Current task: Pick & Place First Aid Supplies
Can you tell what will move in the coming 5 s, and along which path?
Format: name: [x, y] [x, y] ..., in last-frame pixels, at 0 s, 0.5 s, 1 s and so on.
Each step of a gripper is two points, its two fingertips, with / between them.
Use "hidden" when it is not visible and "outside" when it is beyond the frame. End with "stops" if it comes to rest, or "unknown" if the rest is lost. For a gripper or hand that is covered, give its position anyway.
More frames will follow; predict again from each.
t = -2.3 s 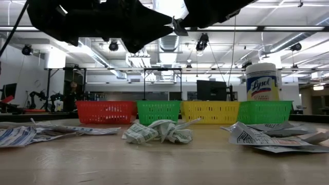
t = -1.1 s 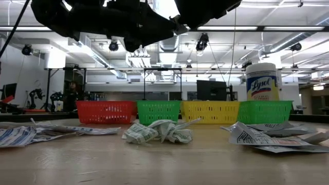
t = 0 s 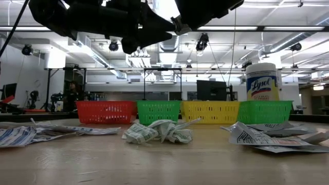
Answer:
small white first-aid packet: [180, 25] [180, 25] [183, 25] [179, 29] [177, 30] [176, 31] [176, 30] [176, 29] [171, 36] [137, 57] [121, 73]
robot's left gripper: [171, 36]/[174, 29] [171, 37]/[174, 29] [172, 33]/[176, 26] [171, 39]/[176, 32] [170, 40]/[175, 33] [171, 38]/[175, 32] [174, 33]/[176, 29] [176, 30]/[176, 30] [172, 35]/[172, 35] [131, 61]/[131, 61] [118, 75]/[118, 75]
robot's right gripper: [183, 22]/[183, 22] [183, 22]/[183, 22] [186, 22]/[186, 22] [181, 26]/[181, 26] [180, 28]/[180, 28] [178, 27]/[178, 27] [177, 27]/[177, 27] [178, 27]/[178, 27] [178, 31]/[185, 25] [188, 28]/[197, 20] [206, 20]/[214, 16]

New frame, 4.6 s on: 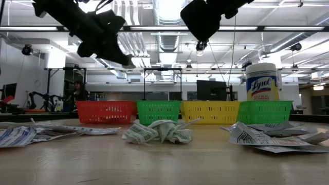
small white first-aid packet: [129, 62] [120, 75] [114, 84] [102, 95] hidden [104, 103] hidden hidden hidden hidden hidden
robot's left gripper: [125, 63]/[125, 63] [116, 77]/[116, 77] [112, 85]/[112, 85] [101, 94]/[101, 94] [98, 104]/[99, 103] [101, 98]/[107, 95] [101, 76]/[106, 72] [109, 62]/[110, 56] [104, 71]/[105, 64] stops
robot's right gripper: [191, 26]/[199, 18] [208, 18]/[214, 16] [238, 12]/[234, 18] [245, 15]/[239, 22] [245, 18]/[239, 25] [245, 17]/[239, 25] [245, 18]/[239, 25] [263, 32]/[255, 41] outside/[322, 73] outside outside

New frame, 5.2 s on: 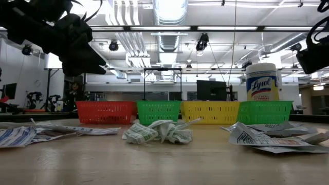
small white first-aid packet: hidden hidden hidden hidden hidden [321, 126] [278, 84] [225, 46] [194, 35] [175, 27] [172, 28]
robot's left gripper: [104, 72]/[105, 64] [105, 70]/[105, 64] [107, 66]/[106, 60] [105, 72]/[104, 66] [105, 71]/[104, 65] [105, 70]/[104, 64] [110, 56]/[108, 48] [123, 46]/[120, 37] [142, 38]/[140, 30] [159, 34]/[159, 27] [166, 34]/[167, 27]
robot's right gripper: outside outside outside outside outside outside [278, 84]/[278, 84] [224, 41]/[224, 41] [199, 30]/[199, 30] [185, 23]/[185, 23] [182, 24]/[182, 24]

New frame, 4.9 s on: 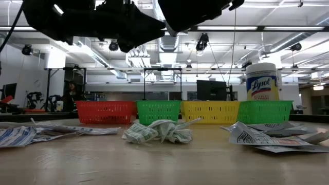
small white first-aid packet: [172, 28] [172, 28] [169, 38] [165, 47] [143, 67] [122, 87] [108, 99] [107, 100] [105, 100] hidden hidden
robot's left gripper: [164, 34]/[166, 27] [171, 33]/[173, 26] [172, 30]/[172, 30] [162, 49]/[162, 49] [126, 76]/[126, 76] [108, 94]/[108, 94] [107, 99]/[107, 99] [106, 102]/[109, 100] [105, 91]/[111, 88] [104, 79]/[110, 75] [124, 45]/[126, 41]
robot's right gripper: [182, 24]/[182, 24] [181, 23]/[181, 23] [179, 26]/[179, 25] [179, 25]/[183, 22] [202, 36]/[208, 32] [233, 46]/[235, 41] [254, 39]/[256, 36] [264, 39]/[266, 37] [269, 41]/[269, 39] [270, 42]/[270, 40] outside

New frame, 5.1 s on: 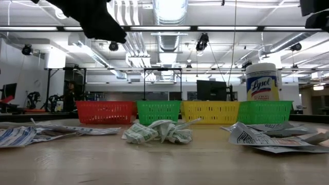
small white first-aid packet: hidden hidden hidden hidden hidden hidden hidden [247, 58] [212, 20] [201, 16] [196, 14]
robot's left gripper: [124, 40]/[125, 35] [115, 44]/[115, 38] [113, 45]/[112, 38] [113, 44]/[112, 38] [113, 43]/[112, 37] [112, 42]/[110, 36] [112, 43]/[110, 36] [125, 34]/[122, 25] [142, 22]/[140, 13] [162, 18]/[163, 10] [178, 15]/[182, 8]
robot's right gripper: outside outside outside outside outside outside outside [266, 74]/[266, 74] [216, 24]/[216, 24] [206, 21]/[206, 21] [201, 18]/[201, 18]

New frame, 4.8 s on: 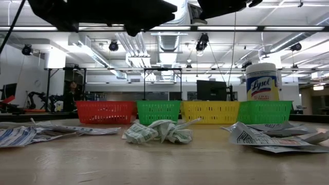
small white first-aid packet: [196, 14] [196, 13] [194, 13] [191, 12] [174, 24] [147, 45] [122, 68] [110, 88] [102, 101] hidden hidden
robot's left gripper: [175, 16]/[178, 9] [181, 19]/[185, 11] [184, 16]/[188, 7] [185, 16]/[189, 8] [187, 19]/[187, 19] [160, 40]/[160, 40] [120, 69]/[120, 69] [111, 91]/[111, 91] [103, 103]/[103, 103] [107, 109]/[107, 109] [105, 111]/[110, 109]
robot's right gripper: [202, 18]/[202, 18] [201, 17]/[201, 17] [199, 16]/[199, 16] [196, 16]/[196, 16] [193, 17]/[193, 17] [200, 37]/[203, 34] [216, 60]/[217, 56] [237, 54]/[237, 51] [244, 46]/[243, 43] stops

